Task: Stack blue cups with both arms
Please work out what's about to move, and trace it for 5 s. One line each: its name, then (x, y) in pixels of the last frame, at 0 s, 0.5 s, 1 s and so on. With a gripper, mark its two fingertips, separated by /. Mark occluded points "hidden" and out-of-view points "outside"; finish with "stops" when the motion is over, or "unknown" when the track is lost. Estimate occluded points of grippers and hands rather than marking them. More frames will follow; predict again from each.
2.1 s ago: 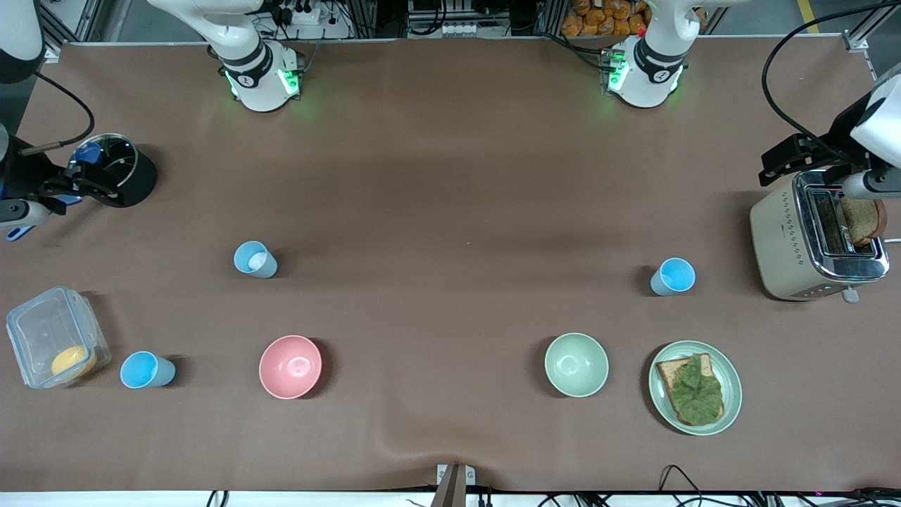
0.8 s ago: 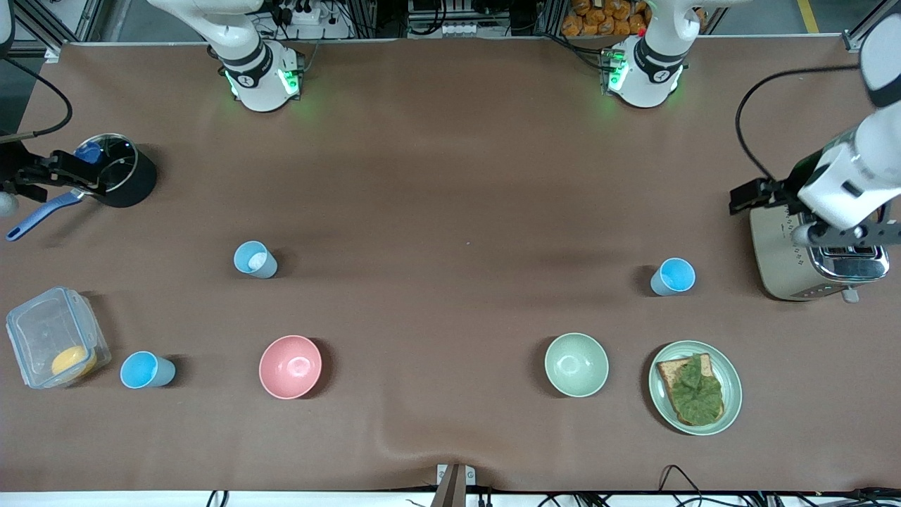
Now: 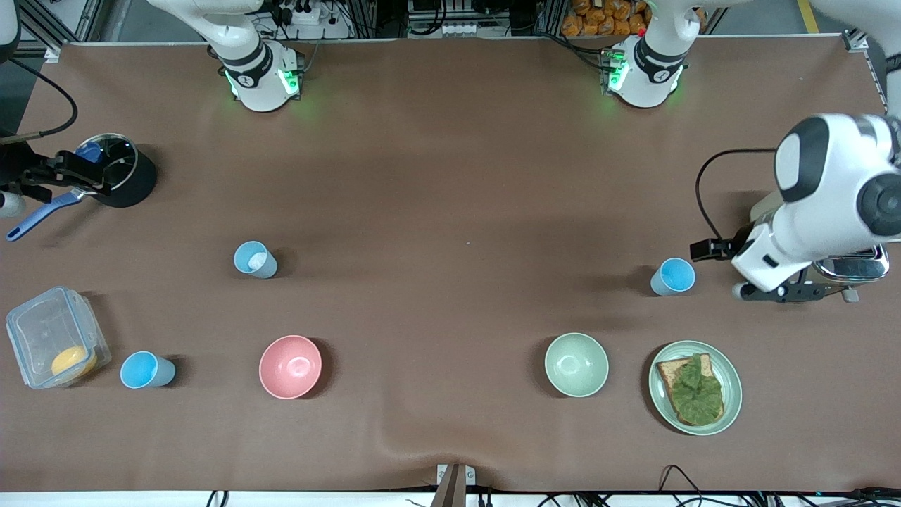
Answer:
pale blue cup with white inner bottom: (255, 259) (255, 259) (255, 259) (255, 259) (255, 259) (255, 259) (255, 259) (252, 259) (281, 242) (339, 237) (397, 232)
robot's left gripper: (696, 257)/(742, 256) (686, 272)/(730, 271) (672, 276)/(714, 275) (673, 272)/(715, 272) (670, 270)/(710, 271) (667, 273)/(707, 274) (667, 280)/(701, 281) (670, 282)/(694, 283) (675, 284)/(689, 284) stops
robot's right gripper: (54, 198)/(108, 192) (55, 198)/(109, 192) (65, 200)/(118, 195) (138, 241)/(181, 235) (192, 258)/(229, 252) (213, 263)/(248, 259) (236, 265)/(251, 263) (240, 262)/(242, 262) (267, 244)/(269, 244) (366, 229)/(368, 229) (429, 228)/(430, 228)

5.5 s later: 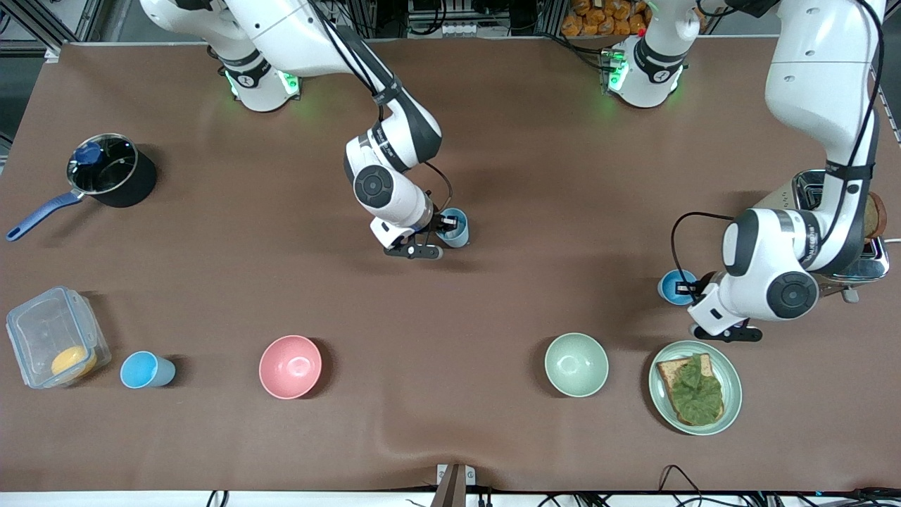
bright blue cup: (679, 287) (647, 276) (616, 264) (547, 235) (495, 218) (464, 221) (457, 224) stops
robot's left gripper: (689, 288)/(691, 288) (691, 290)/(693, 290) (643, 270)/(645, 270) (562, 235)/(564, 234) (492, 199)/(494, 199) (475, 209)/(477, 209) (473, 212)/(475, 211) (461, 215)/(476, 210) (480, 254)/(521, 239) (605, 276)/(652, 259) (708, 241)/(762, 229)
robot's right gripper: (441, 229)/(442, 229) (422, 231)/(446, 232) (347, 216)/(389, 219) (225, 226)/(271, 219) (132, 219)/(178, 204) (102, 206)/(153, 192) (108, 207)/(159, 192) (109, 207)/(161, 191) (110, 207)/(161, 191) (110, 207)/(161, 191) (101, 208)/(151, 193)

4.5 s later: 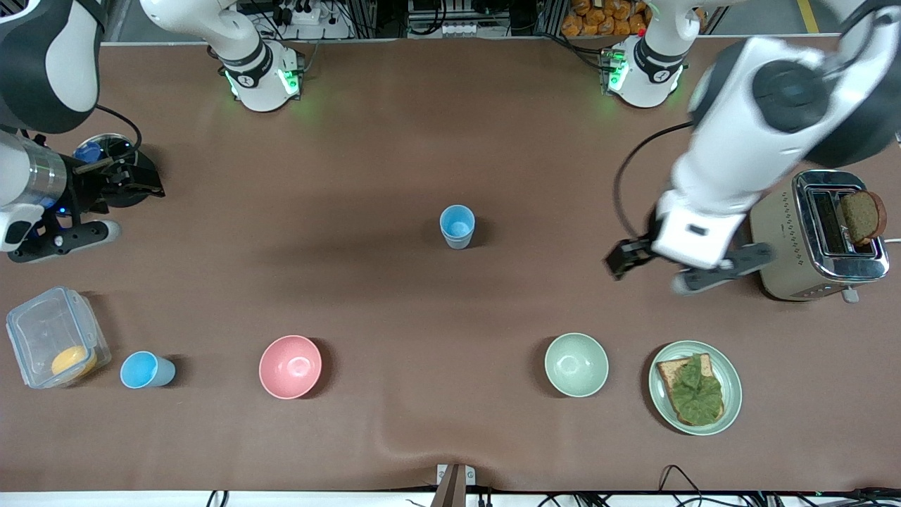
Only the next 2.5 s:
robot's left gripper: (615, 275)/(663, 258) (714, 236)/(770, 225) (766, 187)/(827, 181) (759, 181)/(820, 176) stops
robot's right gripper: (110, 207)/(161, 191) (100, 209)/(150, 193) (107, 189)/(158, 179) (98, 184)/(150, 176) (90, 184)/(142, 177) (89, 184)/(142, 177)

